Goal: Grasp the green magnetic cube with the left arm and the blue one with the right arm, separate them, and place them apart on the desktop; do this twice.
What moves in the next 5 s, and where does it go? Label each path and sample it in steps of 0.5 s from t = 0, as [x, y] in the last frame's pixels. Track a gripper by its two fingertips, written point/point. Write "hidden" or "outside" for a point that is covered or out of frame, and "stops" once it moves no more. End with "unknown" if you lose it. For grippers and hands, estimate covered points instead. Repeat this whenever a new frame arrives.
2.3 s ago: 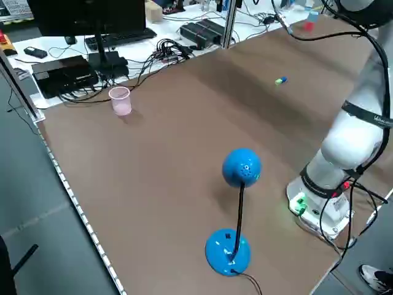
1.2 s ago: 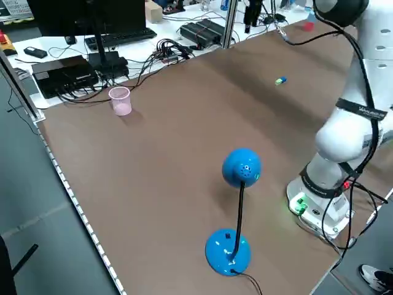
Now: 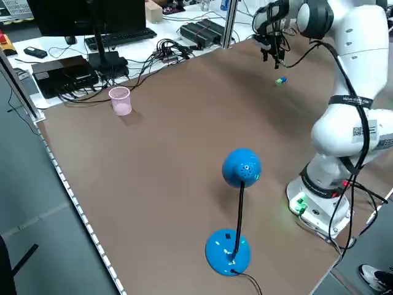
green magnetic cube: [278, 82] [278, 82] [278, 82] [278, 82] hidden hidden hidden hidden hidden hidden [256, 77]
left gripper: [265, 60]/[276, 68] [268, 67]/[279, 74] [270, 73]/[281, 80] [272, 79]/[283, 85] [274, 81]/[281, 86] [276, 83]/[279, 86] [276, 83]/[280, 87] [276, 83]/[279, 86] [275, 83]/[279, 86] [271, 82]/[275, 85] [254, 76]/[257, 79]
right gripper: outside outside outside [286, 74]/[294, 80] [283, 76]/[290, 82] [281, 78]/[287, 83] stops

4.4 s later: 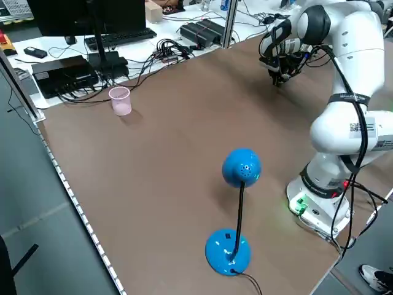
green magnetic cube: hidden [256, 77] [246, 74] [234, 71] [227, 69] stops
left gripper: [274, 83]/[278, 86] [258, 77]/[261, 80] [245, 70]/[249, 73] [233, 64]/[239, 66] [234, 61]/[242, 63] [255, 63]/[266, 68] [270, 67]/[281, 73] [275, 73]/[285, 79] [279, 79]/[288, 84] [281, 80]/[286, 84] [283, 85]/[287, 87]
right gripper: [282, 79]/[285, 82] [281, 78]/[286, 83] [282, 77]/[289, 82] [284, 75]/[293, 81] [284, 74]/[294, 80] [284, 75]/[293, 80] [285, 75]/[292, 81] [285, 76]/[291, 81] [286, 77]/[290, 81] [286, 77]/[289, 81] [288, 74]/[292, 78]

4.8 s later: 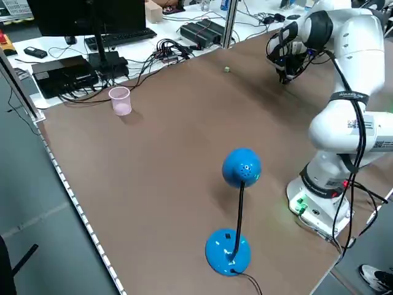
left gripper: [281, 81]/[285, 84] [287, 90]/[291, 91] [292, 98]/[298, 99] [297, 103]/[305, 102] [302, 106]/[313, 103] [294, 90]/[305, 90] [281, 67]/[292, 73] [280, 69]/[291, 75] [280, 73]/[291, 79] [281, 79]/[290, 86] [282, 79]/[290, 86]
right gripper: [286, 77]/[289, 81] [291, 69]/[297, 74] [297, 61]/[306, 67] [300, 58]/[310, 64] [302, 58]/[311, 64] [301, 58]/[310, 64] [299, 59]/[308, 65] [294, 63]/[303, 69] [290, 68]/[298, 74] [289, 74]/[295, 81] [289, 75]/[294, 81]

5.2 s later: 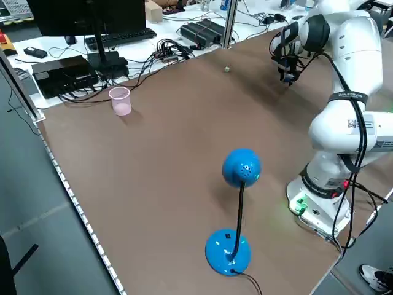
blue magnetic cube: [289, 79] hidden hidden hidden hidden hidden hidden hidden hidden [317, 73] hidden
left gripper: [282, 79]/[290, 85] [283, 79]/[289, 84] [284, 78]/[288, 82] [284, 75]/[288, 78] [284, 70]/[288, 73] [284, 69]/[288, 72] [285, 68]/[289, 71] [286, 69]/[289, 72] [287, 70]/[290, 74] [288, 72]/[291, 75] [295, 73]/[299, 77]
right gripper: [289, 76]/[294, 81] [288, 75]/[293, 79] [288, 74]/[292, 78] [288, 71]/[291, 74] [289, 67]/[292, 70] [291, 66]/[294, 69] [293, 66]/[296, 69] [299, 67]/[302, 70] [307, 69]/[310, 73] [314, 71]/[318, 75] [331, 72]/[335, 76]

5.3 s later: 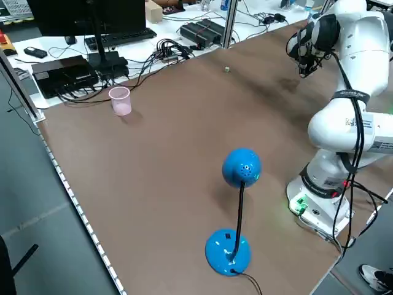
blue magnetic cube: hidden hidden [302, 77] [302, 77] [302, 77] [302, 77] [302, 77] [302, 77] [300, 73] [289, 62] [279, 52]
left gripper: [300, 74]/[304, 78] [285, 52]/[291, 60] [269, 33]/[277, 43] [253, 26]/[257, 25] [240, 21]/[248, 16] [231, 16]/[245, 13] [224, 14]/[243, 12] [223, 18]/[241, 15] [223, 14]/[241, 10] stops
right gripper: [343, 73]/[347, 77] [345, 68]/[352, 72] [343, 64]/[352, 68] [321, 65]/[331, 65] [310, 69]/[319, 66] [305, 73]/[314, 70] [301, 76]/[309, 74] [300, 76]/[303, 79] [297, 71]/[302, 73] [287, 60]/[291, 62] [276, 50]/[281, 52]

